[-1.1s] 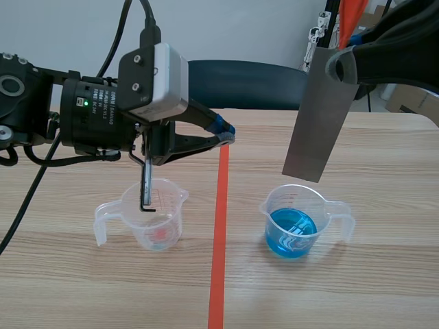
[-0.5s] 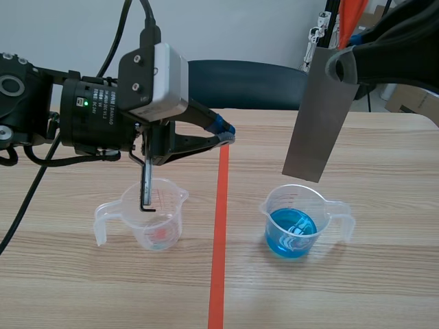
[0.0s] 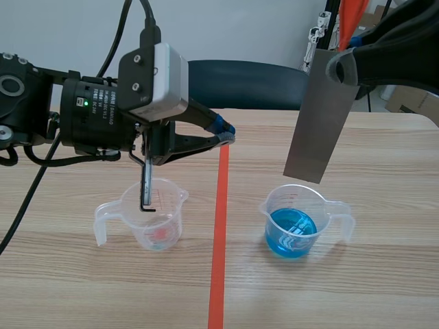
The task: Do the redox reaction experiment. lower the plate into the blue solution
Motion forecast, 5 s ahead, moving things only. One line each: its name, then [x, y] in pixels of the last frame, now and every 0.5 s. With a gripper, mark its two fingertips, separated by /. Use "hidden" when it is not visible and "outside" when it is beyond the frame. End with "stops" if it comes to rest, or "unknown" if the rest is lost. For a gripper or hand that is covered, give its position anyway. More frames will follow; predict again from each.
grey metal plate with red handle: [325, 101] [326, 102] [330, 110] [333, 118] [328, 134] [316, 155] [305, 177] [300, 192] [298, 194] [306, 190] [303, 193]
robot's left gripper: [229, 139]/[229, 139] [229, 139]/[229, 139] [229, 139]/[229, 139] [198, 163]/[198, 163] [129, 198]/[129, 198] [93, 279]/[93, 279] outside outside [88, 320]/outside [101, 304]/outside [101, 296]/outside
robot's right gripper: [338, 63]/[338, 63] [338, 64]/[338, 63] [342, 77]/[342, 77] [345, 85]/[345, 85] [343, 107]/[343, 106] [331, 126]/[331, 125] [311, 153]/[312, 152] [306, 173]/[306, 173] [301, 176]/[301, 175] [315, 168]/[315, 168] [315, 178]/[315, 177]

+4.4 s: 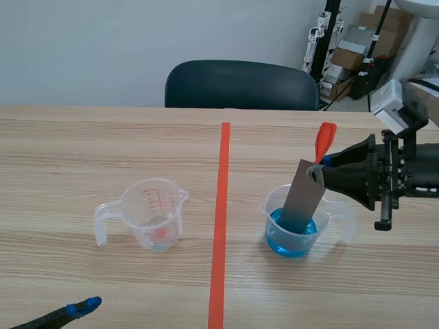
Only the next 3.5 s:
grey metal plate with red handle: [307, 190] [304, 192] [301, 195] stops
robot's left gripper: [100, 310]/outside [101, 296]/outside stops
robot's right gripper: [315, 168]/[315, 167] [315, 178]/[315, 177] [313, 175]/[313, 174] [304, 175]/[304, 174] stops

